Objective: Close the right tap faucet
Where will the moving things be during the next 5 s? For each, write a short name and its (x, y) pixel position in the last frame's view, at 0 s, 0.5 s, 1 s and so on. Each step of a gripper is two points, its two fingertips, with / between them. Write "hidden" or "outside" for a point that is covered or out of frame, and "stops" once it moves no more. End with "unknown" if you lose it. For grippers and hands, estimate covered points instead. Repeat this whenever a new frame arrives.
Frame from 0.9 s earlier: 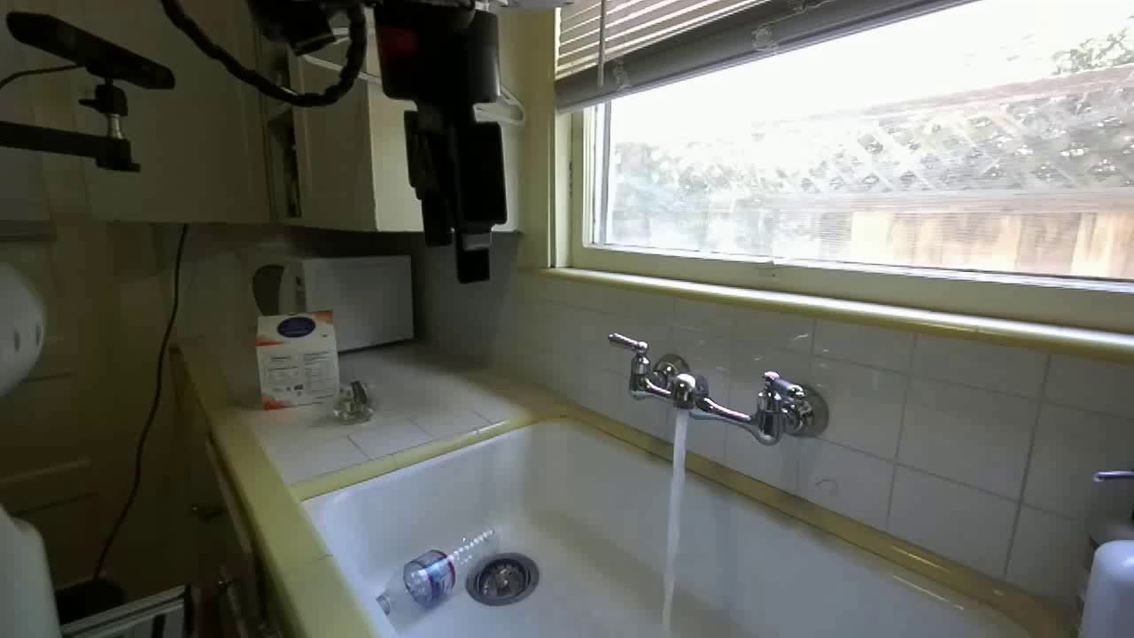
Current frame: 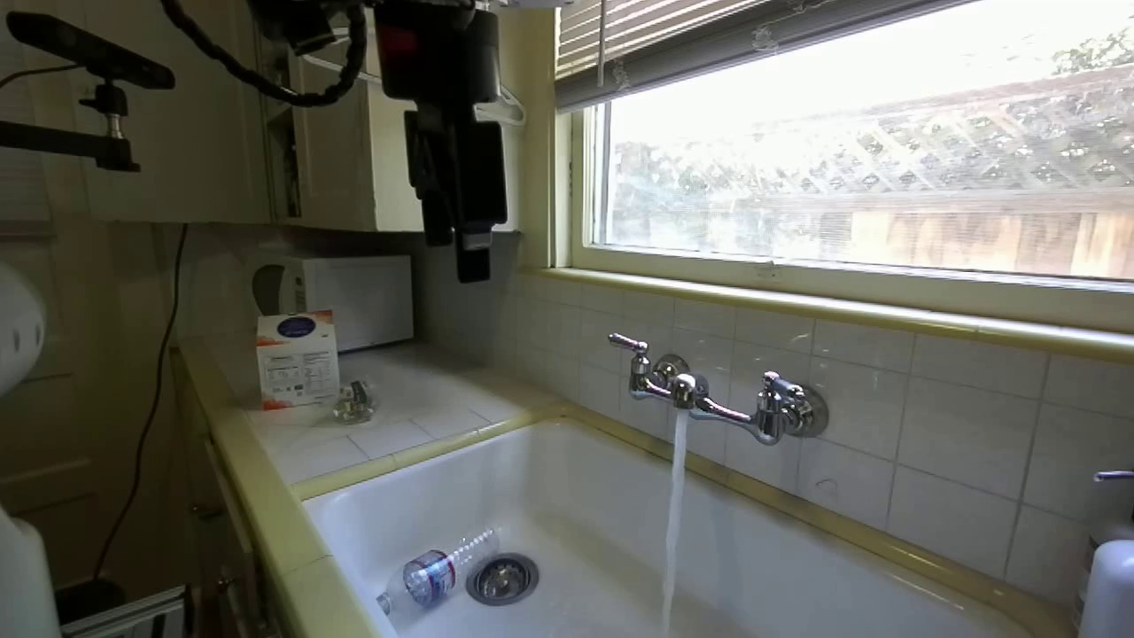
gripper: (476, 284)/(443, 252) (536, 301)/(506, 275) (613, 346)/(581, 318) (671, 373)/(645, 351) (697, 361)/(691, 356) (737, 378)/(737, 378) (744, 386)/(744, 385) (754, 387)/(753, 387) (777, 406)/(777, 406) (801, 409)/(800, 408) (815, 414)/(814, 413)

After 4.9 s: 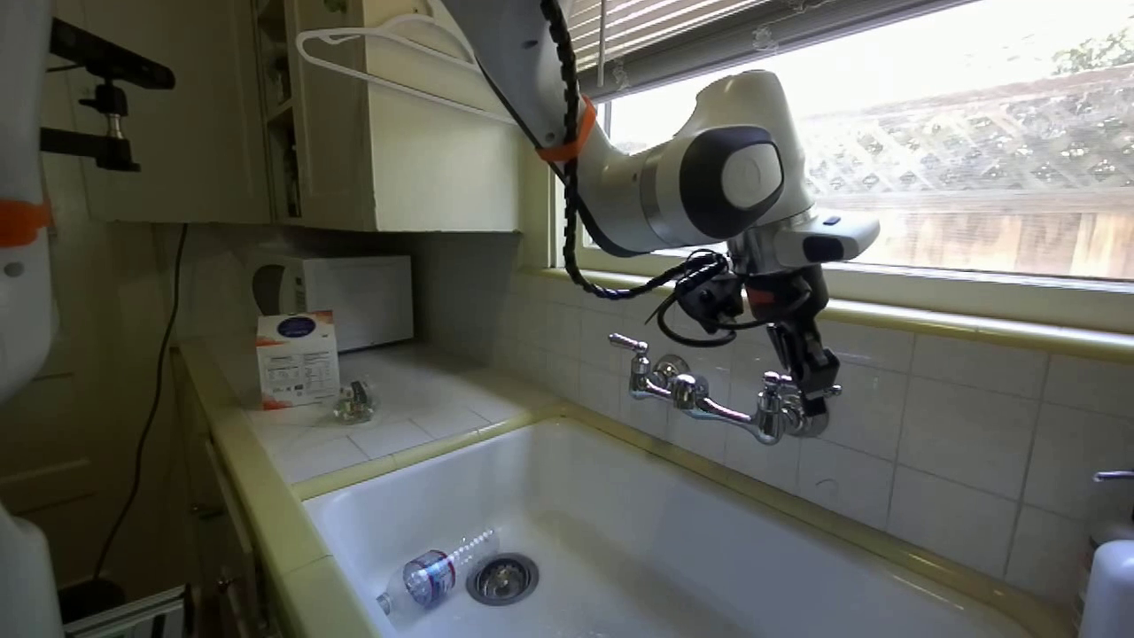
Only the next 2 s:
gripper: (814, 414)/(814, 413) (813, 413)/(813, 413) (817, 422)/(811, 417) (757, 395)/(728, 371) (743, 352)/(692, 327)

